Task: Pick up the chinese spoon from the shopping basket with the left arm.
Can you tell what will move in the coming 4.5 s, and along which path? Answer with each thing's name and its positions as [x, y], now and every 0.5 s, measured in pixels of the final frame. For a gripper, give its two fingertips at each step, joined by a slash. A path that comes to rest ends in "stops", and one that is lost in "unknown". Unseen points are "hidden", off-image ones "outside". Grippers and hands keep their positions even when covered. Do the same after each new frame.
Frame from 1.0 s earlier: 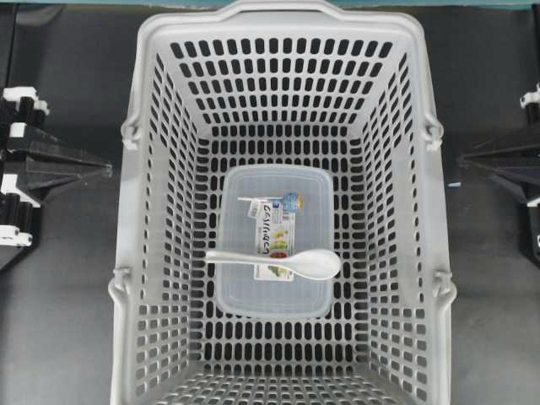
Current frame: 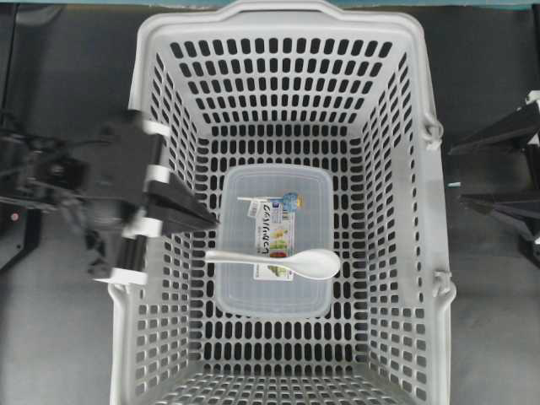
white chinese spoon: [278, 263] [278, 263] [278, 263] [281, 261] [289, 253] [293, 249] [291, 249] [293, 249] [289, 241] [293, 243]
robot's left gripper: [215, 221]/[214, 228] [266, 221]/[256, 287] [274, 243]/[265, 300] [271, 266]/[269, 278] [281, 249]/[279, 263] [279, 237]/[276, 254] [279, 238]/[277, 255] [282, 240]/[279, 256] stops
robot's right gripper: [478, 209]/[467, 144] [480, 214]/[468, 147] [479, 214]/[467, 148] [479, 214]/[467, 148] [480, 214]/[468, 148] [480, 214]/[468, 148] [480, 214]/[468, 148] [488, 215]/[474, 148] [492, 217]/[477, 150] [502, 216]/[487, 148]

